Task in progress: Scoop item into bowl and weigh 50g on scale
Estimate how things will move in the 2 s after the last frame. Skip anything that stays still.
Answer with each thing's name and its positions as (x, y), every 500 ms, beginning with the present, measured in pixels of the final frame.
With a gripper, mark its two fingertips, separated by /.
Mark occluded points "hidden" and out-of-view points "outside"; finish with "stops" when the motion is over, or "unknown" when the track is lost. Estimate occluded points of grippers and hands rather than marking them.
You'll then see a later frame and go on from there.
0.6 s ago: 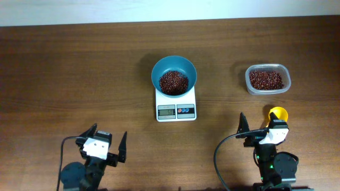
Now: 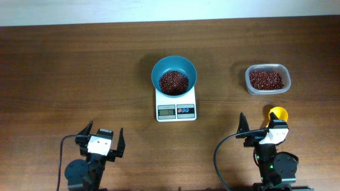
left gripper: (92, 120)/(122, 128) (85, 117)/(116, 120) stops

